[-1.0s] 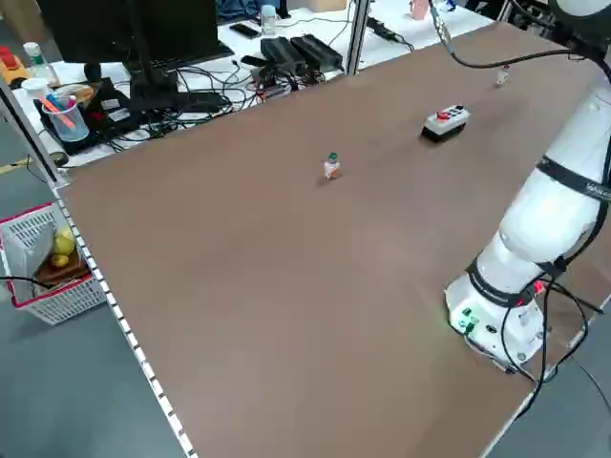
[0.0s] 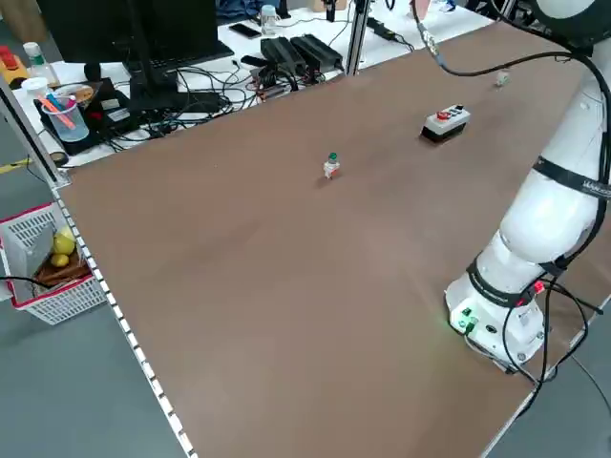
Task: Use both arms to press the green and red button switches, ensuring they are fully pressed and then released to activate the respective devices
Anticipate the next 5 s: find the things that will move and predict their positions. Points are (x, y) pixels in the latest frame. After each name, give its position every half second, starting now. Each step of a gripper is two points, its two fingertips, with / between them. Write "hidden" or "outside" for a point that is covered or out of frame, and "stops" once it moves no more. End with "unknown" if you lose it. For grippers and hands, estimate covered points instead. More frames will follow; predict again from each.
left gripper: (329, 21)/(332, 22) (335, 51)/(338, 52) (338, 82)/(341, 83) (336, 113)/(339, 114) (334, 131)/(337, 132) (333, 144)/(336, 145) (333, 149)/(336, 150) (333, 154)/(336, 155) stops
right gripper: outside outside outside (508, 38)/(511, 39) (506, 49)/(509, 50) (505, 56)/(508, 57) (504, 58)/(507, 59) stops

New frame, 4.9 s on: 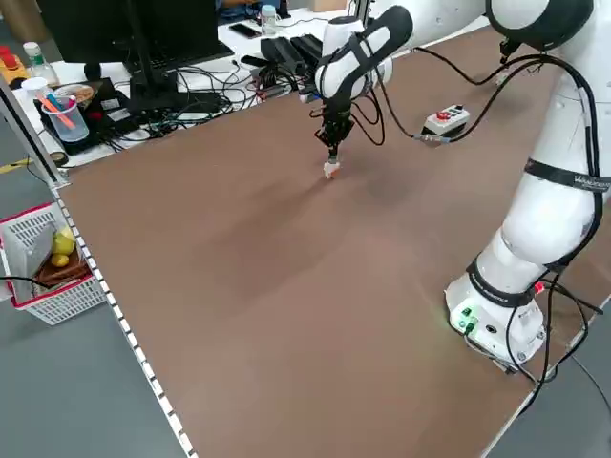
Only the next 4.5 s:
left gripper: (331, 156)/(334, 157) (331, 156)/(334, 157) (331, 156)/(333, 157) (330, 157)/(333, 158) (331, 157)/(334, 158) (331, 157)/(334, 158) (329, 134)/(335, 133) (327, 110)/(335, 108) (322, 71)/(340, 66) (318, 34)/(347, 26)
right gripper: (501, 63)/(504, 64) (501, 57)/(503, 58) (500, 51)/(503, 52) (499, 47)/(502, 48) outside outside outside outside outside outside

